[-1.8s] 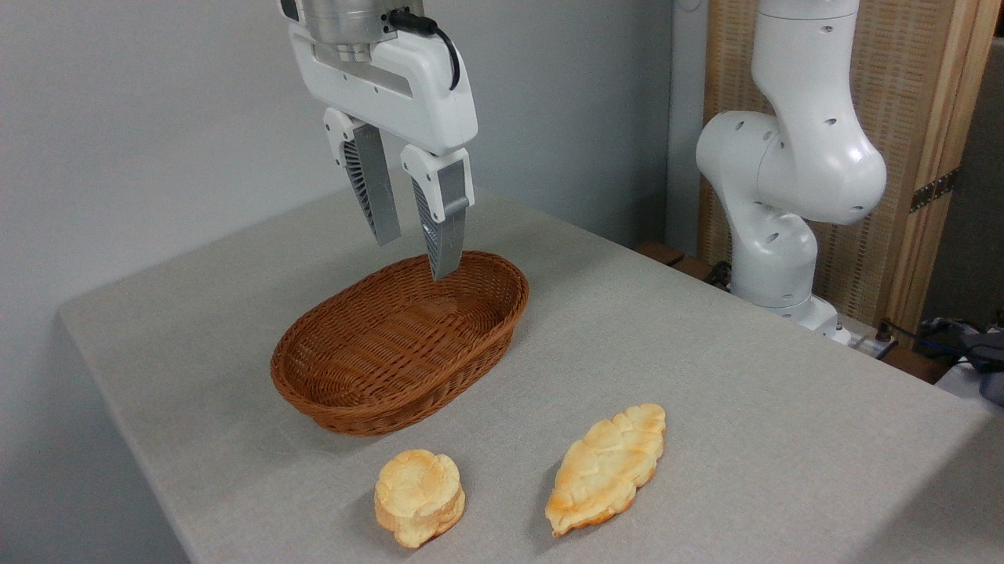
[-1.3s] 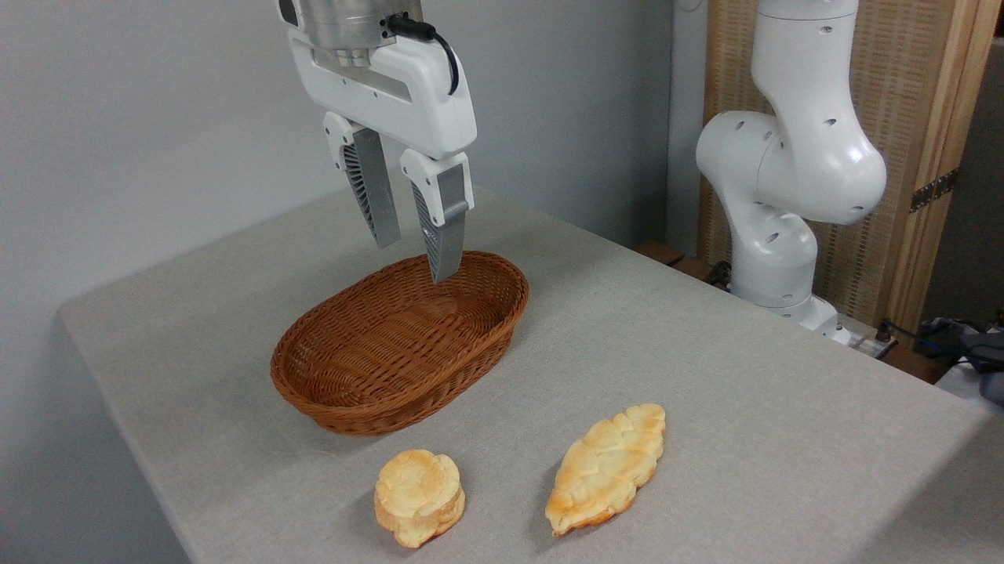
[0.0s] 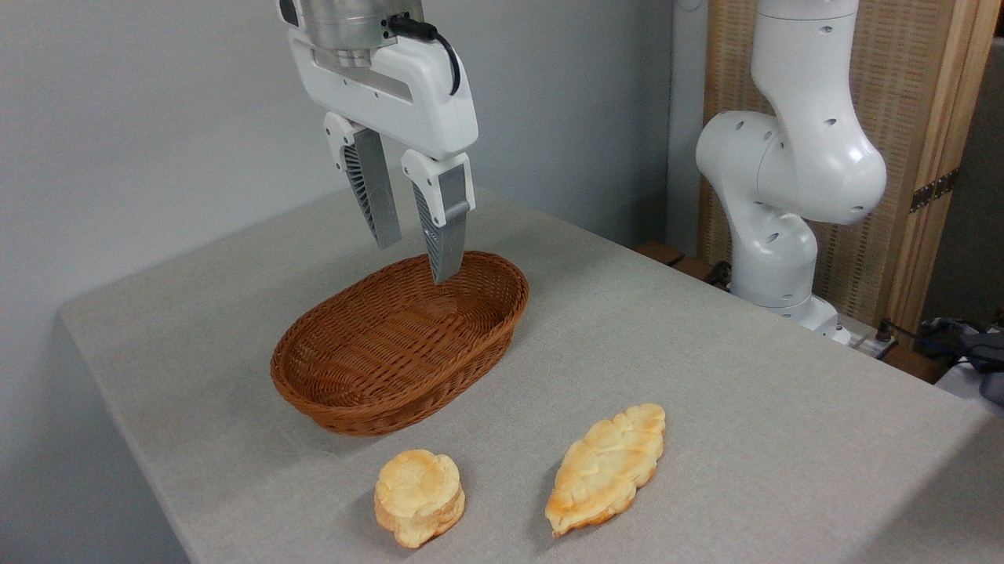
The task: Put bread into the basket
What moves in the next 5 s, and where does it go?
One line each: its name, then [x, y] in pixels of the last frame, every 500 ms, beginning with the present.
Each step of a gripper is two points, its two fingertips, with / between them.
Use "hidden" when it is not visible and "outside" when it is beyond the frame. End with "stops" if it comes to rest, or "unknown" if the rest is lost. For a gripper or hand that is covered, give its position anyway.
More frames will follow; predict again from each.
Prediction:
white gripper with grey fingers: [387, 246]/[442, 280] [387, 248]/[442, 282] [397, 266]/[457, 302] [406, 293]/[471, 331] [519, 352]/[588, 389] [587, 421]/[664, 460] [576, 429]/[651, 465] [574, 433]/[646, 468] [580, 446]/[652, 483] [584, 457]/[654, 495] [584, 460]/[648, 497]

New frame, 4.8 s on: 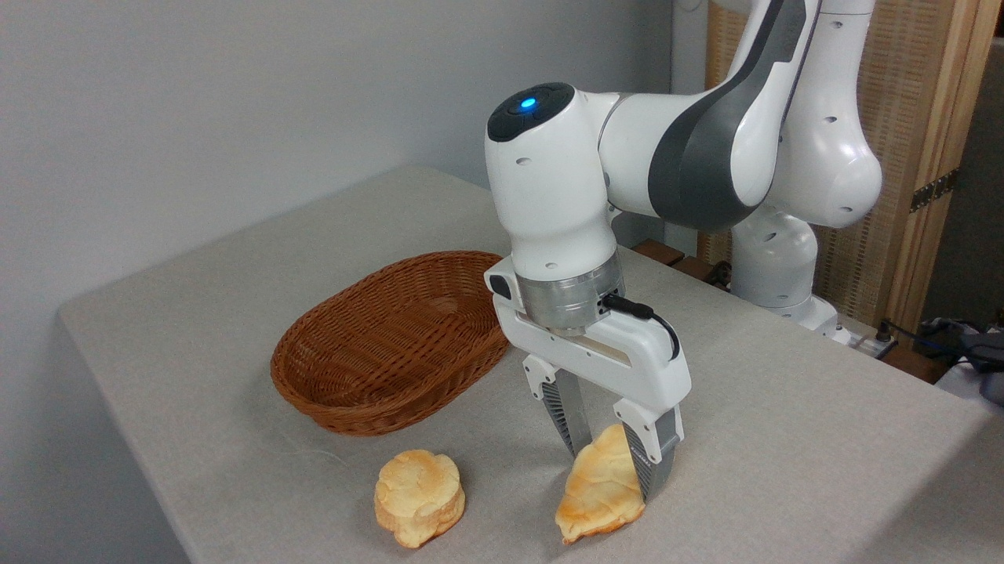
long leaf-shaped bread: [613, 473] [617, 475] [527, 419] [472, 387] [441, 372] [409, 357] [411, 358] [421, 363] stops
white gripper with grey fingers: [582, 461]/[651, 500] [587, 459]/[643, 492] [504, 403]/[554, 433] [449, 354]/[496, 384] [412, 309]/[460, 342] [376, 264]/[424, 300] [364, 253]/[413, 289] [358, 250]/[407, 286] [363, 255]/[415, 292] [371, 255]/[422, 292] [376, 257]/[424, 293]

